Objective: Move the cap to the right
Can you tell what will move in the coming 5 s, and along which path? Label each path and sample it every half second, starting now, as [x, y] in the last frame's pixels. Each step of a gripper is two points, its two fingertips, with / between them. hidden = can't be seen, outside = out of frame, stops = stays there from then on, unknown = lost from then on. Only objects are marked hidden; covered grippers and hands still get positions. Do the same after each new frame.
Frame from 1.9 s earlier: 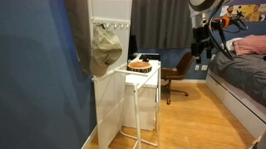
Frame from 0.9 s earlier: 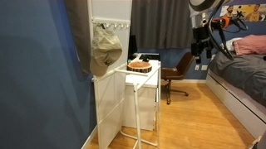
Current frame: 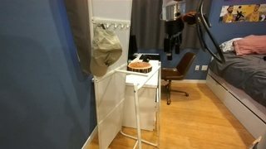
khaki baseball cap: [105, 50] [105, 50] [105, 50] [105, 50] [105, 50] [105, 50] [105, 50] [104, 50] [104, 48] [103, 45] [114, 43]
gripper: [177, 53]/[170, 59] [151, 50]/[143, 53] [136, 44]/[129, 46] [135, 43]/[128, 45] [124, 37]/[116, 39] [118, 35]/[108, 37] [115, 37]/[106, 38] [111, 40]/[106, 41] [108, 39]/[108, 39] [106, 32]/[105, 32] [117, 22]/[117, 22]

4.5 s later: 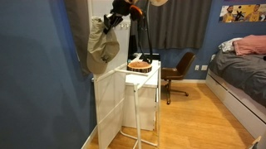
khaki baseball cap: [102, 45] [113, 43] [124, 41] [132, 40] [133, 42] [130, 43] [128, 45] stops
gripper: [106, 33]/[105, 33] [116, 22]/[116, 22] [128, 24]/[128, 24] [135, 27]/[135, 27] [134, 29]/[133, 29] [131, 31]/[131, 31] [129, 33]/[129, 33] [129, 35]/[129, 35] [130, 37]/[130, 37] stops

